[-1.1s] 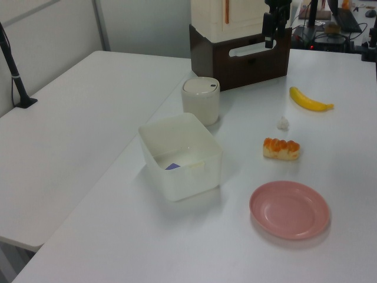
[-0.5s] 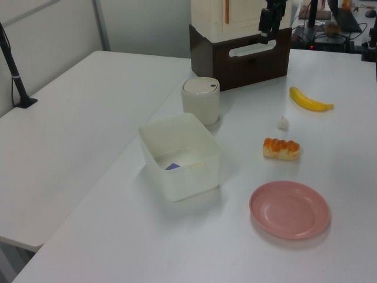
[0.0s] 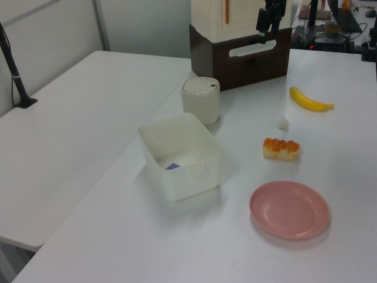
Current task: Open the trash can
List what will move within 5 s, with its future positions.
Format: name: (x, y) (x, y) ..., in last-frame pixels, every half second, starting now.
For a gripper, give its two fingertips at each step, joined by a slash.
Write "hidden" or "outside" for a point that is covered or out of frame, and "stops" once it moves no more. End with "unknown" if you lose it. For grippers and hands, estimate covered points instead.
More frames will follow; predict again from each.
gripper: (274, 34)/(262, 43) (276, 35)/(264, 45) (276, 36)/(264, 45) (277, 36)/(264, 46) (276, 36)/(264, 46) (272, 42)/(267, 48) (238, 48)/(238, 48) (221, 61)/(221, 62) (221, 70)/(221, 70) (220, 76)/(220, 76) (215, 76)/(215, 76)

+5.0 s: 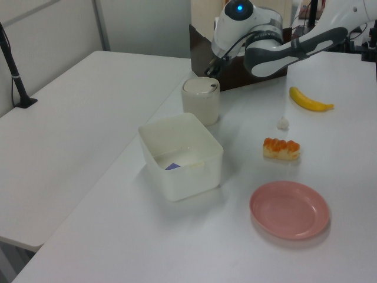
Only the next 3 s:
gripper: (215, 75)/(215, 76) (214, 82)/(214, 82) (213, 83)/(212, 83) (216, 39)/(216, 39) (237, 41)/(237, 41) (269, 49)/(269, 49) (281, 33)/(271, 39)

